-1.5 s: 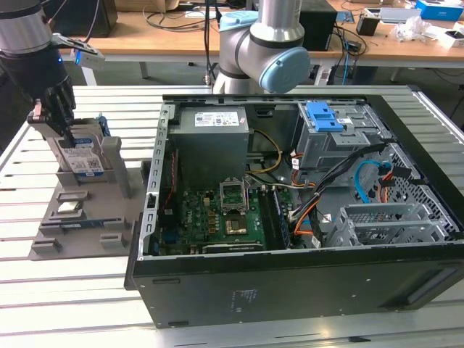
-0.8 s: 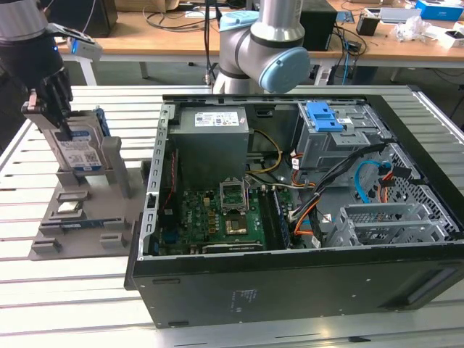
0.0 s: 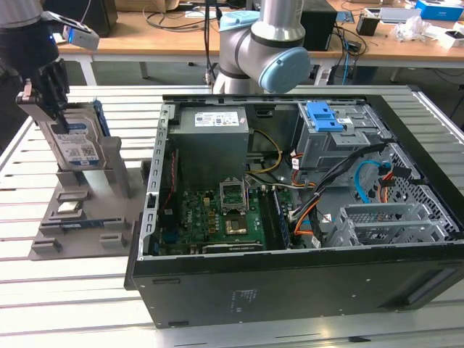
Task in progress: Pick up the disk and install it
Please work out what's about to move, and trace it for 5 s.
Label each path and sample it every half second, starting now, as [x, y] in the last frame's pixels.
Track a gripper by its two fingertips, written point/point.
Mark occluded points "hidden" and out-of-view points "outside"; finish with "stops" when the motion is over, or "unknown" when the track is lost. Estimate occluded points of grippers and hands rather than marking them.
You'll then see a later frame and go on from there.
hard disk in blue caddy: [77, 136] [75, 133] [74, 130] [72, 125] [70, 121] [68, 117] [66, 113] [64, 108] [62, 103] [60, 99] [56, 90]
gripper: [68, 124]/[64, 134] [67, 121]/[63, 130] [65, 116]/[61, 126] [63, 112]/[59, 122] [61, 107]/[56, 116] [58, 102]/[54, 111] [56, 97]/[52, 106] [55, 93]/[50, 102] [53, 89]/[47, 98] [50, 84]/[45, 93] [47, 77]/[42, 86]

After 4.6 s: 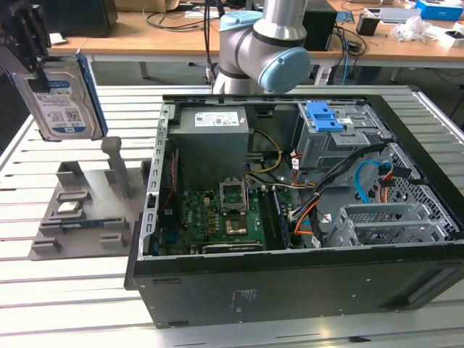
hard disk in blue caddy: [59, 98] [55, 88] [51, 78] [47, 68] [42, 58] [40, 53] [38, 50] [37, 47] [39, 45] [46, 45] [65, 45]
gripper: [50, 83]/[45, 92] [45, 72]/[39, 81] [41, 61]/[34, 70] [35, 48]/[28, 56] [30, 37]/[23, 45] [25, 25]/[18, 33] [23, 20]/[15, 28] [23, 20]/[15, 28] [25, 20]/[18, 28] [36, 20]/[29, 28] [54, 21]/[48, 28]

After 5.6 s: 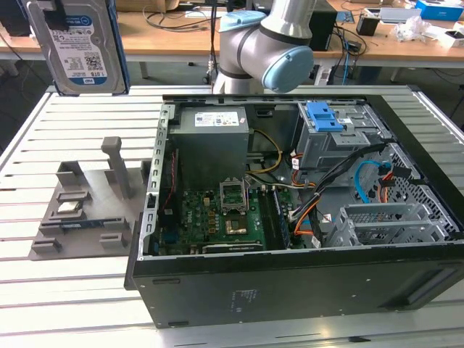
hard disk in blue caddy: [79, 45] [90, 45] [102, 45] [116, 45] [130, 45] [144, 46] [156, 46] [168, 46] [182, 46] [194, 46] [209, 46]
gripper: [69, 21]/[63, 28] [80, 21]/[75, 28] [92, 21]/[88, 28] [108, 21]/[104, 29] [121, 21]/[119, 29] [135, 21]/[133, 29] [148, 21]/[146, 29] [159, 22]/[158, 29] [174, 22]/[174, 29] [187, 22]/[188, 29] [202, 22]/[203, 30]

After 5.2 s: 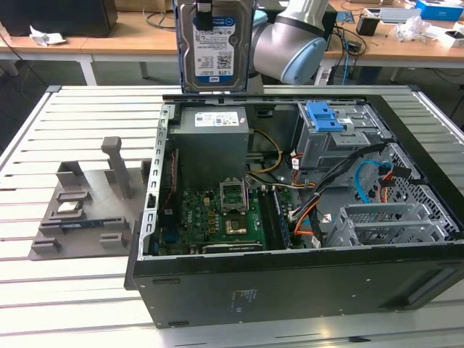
hard disk in blue caddy: [215, 46] [226, 46] [240, 46] [253, 46] [268, 46] [275, 47] [278, 48] [280, 50] [282, 53] [285, 58] [288, 64]
gripper: [207, 22]/[208, 30] [220, 23]/[222, 30] [234, 23]/[237, 30] [247, 23]/[250, 30] [262, 23]/[266, 30] [273, 23]/[277, 31] [274, 23]/[278, 31] [275, 25]/[279, 33] [277, 31]/[282, 39] [280, 36]/[285, 44] [282, 41]/[288, 50]

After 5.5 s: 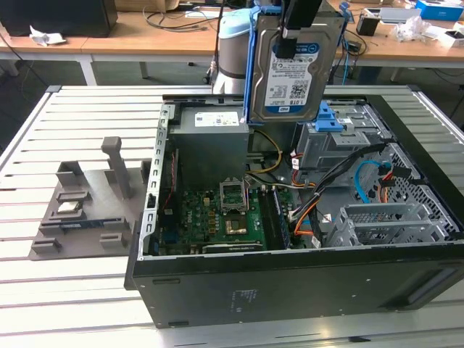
hard disk in blue caddy: [291, 69] [294, 75] [297, 80] [299, 83] [302, 89] [305, 94] [307, 99] [309, 104] [311, 109] [313, 114] [317, 120]
gripper: [285, 47]/[291, 57] [288, 53]/[294, 63] [291, 59]/[298, 70] [294, 63]/[300, 74] [296, 69]/[303, 81] [299, 74]/[306, 86] [301, 78]/[308, 91] [302, 82]/[310, 95] [305, 87]/[313, 101] [307, 92]/[315, 106] [309, 97]/[318, 112]

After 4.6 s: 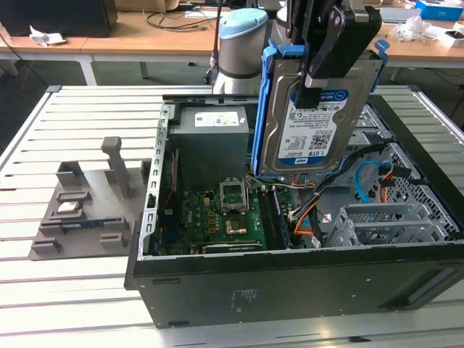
hard disk in blue caddy: [313, 115] [317, 121] [319, 126] [321, 130] [324, 135] [327, 141] [330, 147] [334, 153] [335, 154] [334, 151] [334, 148]
gripper: [307, 92]/[315, 107] [309, 97]/[318, 113] [312, 102]/[320, 118] [314, 106]/[323, 123] [316, 111]/[325, 128] [318, 116]/[328, 134] [321, 123]/[331, 142] [324, 129]/[335, 149] [326, 133]/[337, 154] [324, 127]/[334, 147] [324, 125]/[333, 146]

